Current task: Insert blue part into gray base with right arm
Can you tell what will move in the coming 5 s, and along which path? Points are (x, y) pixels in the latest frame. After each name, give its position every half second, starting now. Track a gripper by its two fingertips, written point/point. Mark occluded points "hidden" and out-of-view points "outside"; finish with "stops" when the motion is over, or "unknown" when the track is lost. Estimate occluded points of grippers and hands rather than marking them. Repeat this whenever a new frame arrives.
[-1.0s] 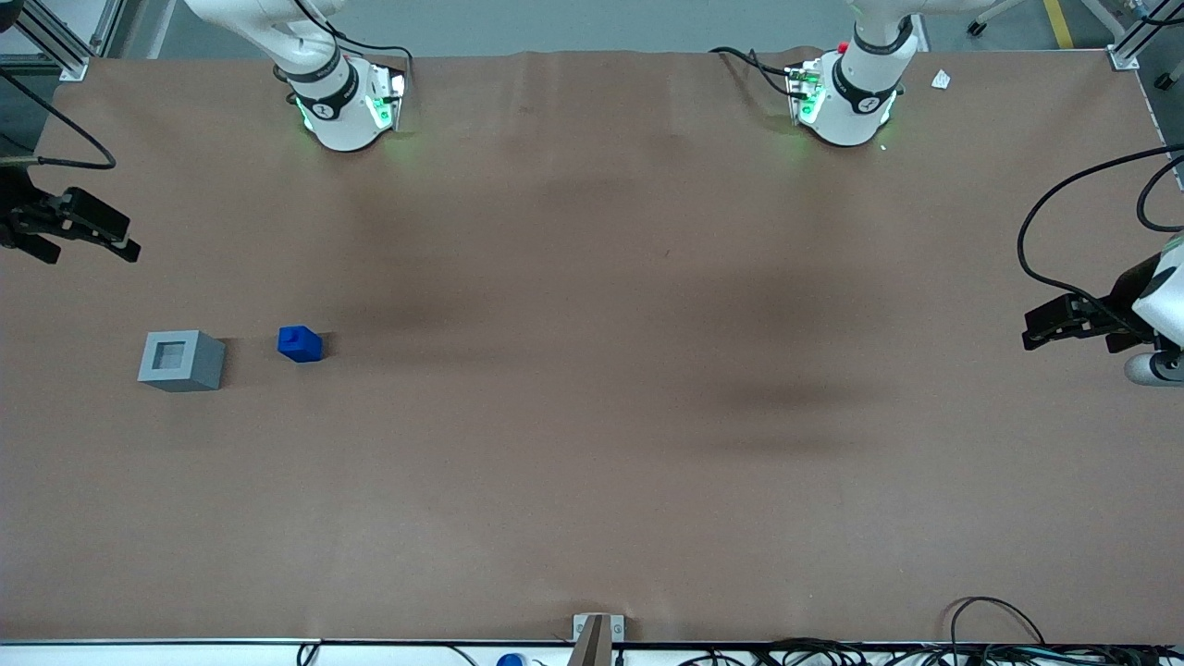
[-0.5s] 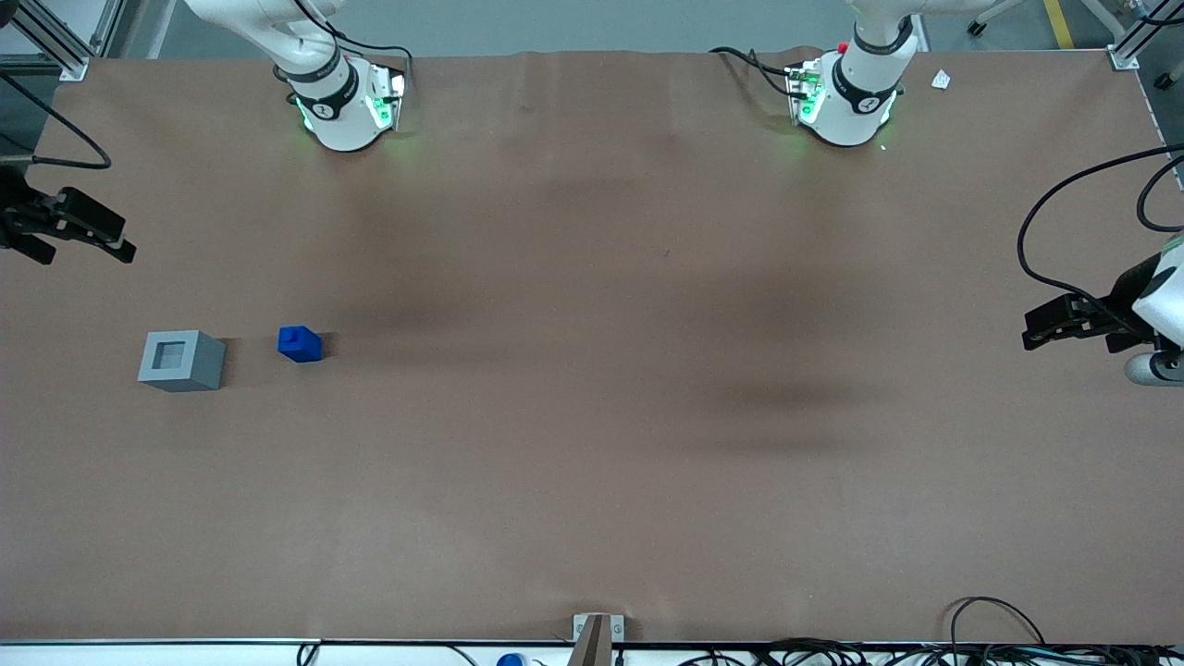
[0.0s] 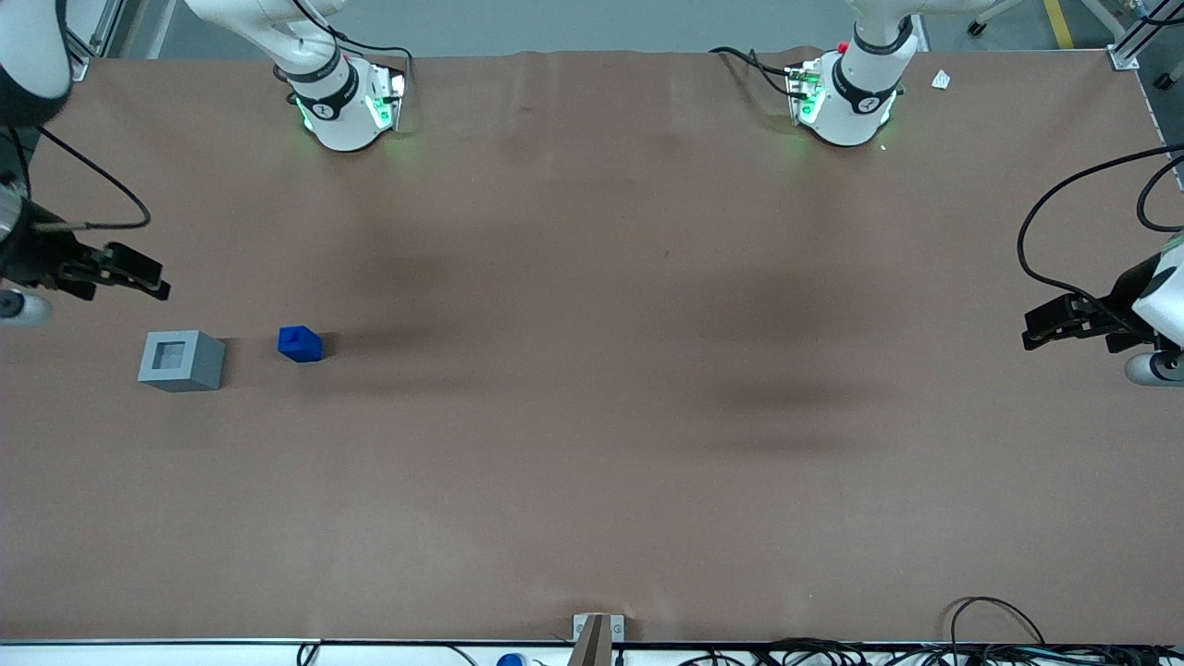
blue block part: (300, 344) (300, 344) (300, 344) (300, 344) (300, 344) (300, 344) (271, 342) (197, 337) (137, 334) (144, 340) (151, 345)
gripper: (98, 295)/(166, 294) (161, 322)/(220, 322) (225, 330)/(274, 329) (255, 330)/(300, 328) (272, 338)/(313, 336) (282, 340)/(311, 339) (263, 340)/(289, 340) (163, 329)/(192, 330) (108, 330)/(137, 329) (123, 340)/(152, 339) (131, 341)/(158, 340)

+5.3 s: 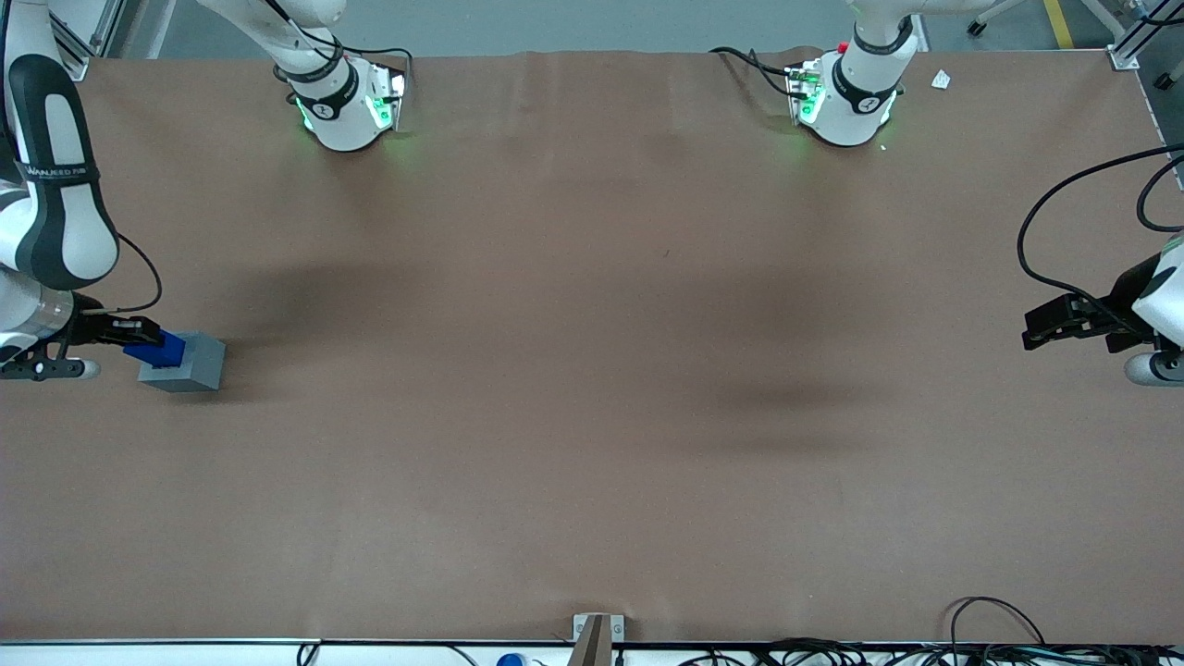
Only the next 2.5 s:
gripper: (133, 342)/(160, 341) (133, 343)/(160, 342) (137, 346)/(164, 345) (110, 352)/(162, 350) (60, 343)/(120, 337) (67, 280)/(137, 273)

